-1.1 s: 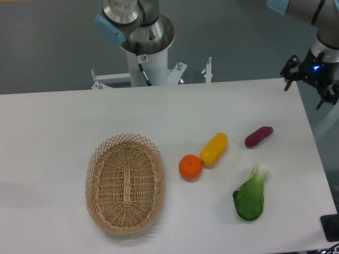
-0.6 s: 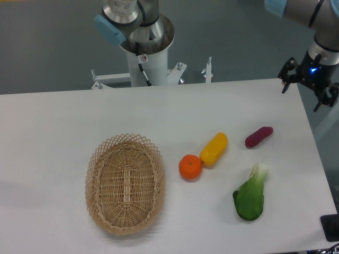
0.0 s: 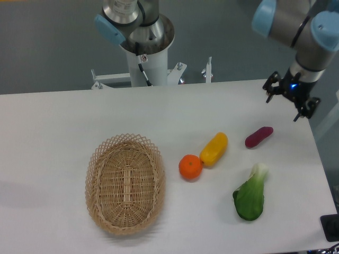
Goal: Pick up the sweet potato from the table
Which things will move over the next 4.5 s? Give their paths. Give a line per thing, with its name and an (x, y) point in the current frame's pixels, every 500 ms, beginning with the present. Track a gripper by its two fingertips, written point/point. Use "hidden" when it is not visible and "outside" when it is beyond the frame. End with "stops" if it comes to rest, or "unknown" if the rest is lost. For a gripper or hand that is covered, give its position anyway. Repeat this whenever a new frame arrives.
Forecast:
purple sweet potato: (259, 137) (259, 137) (259, 137) (259, 137) (259, 136) (259, 135) (261, 135) (256, 142) (250, 150) (246, 157)
gripper: (295, 118)/(269, 101) (278, 131)/(255, 116) (272, 141)/(250, 125) (269, 142)/(248, 126) (263, 139)/(254, 132) (266, 137)/(258, 132) (270, 132)/(261, 127) (259, 151)/(248, 146) (253, 158)/(242, 153) (254, 157)/(242, 153)

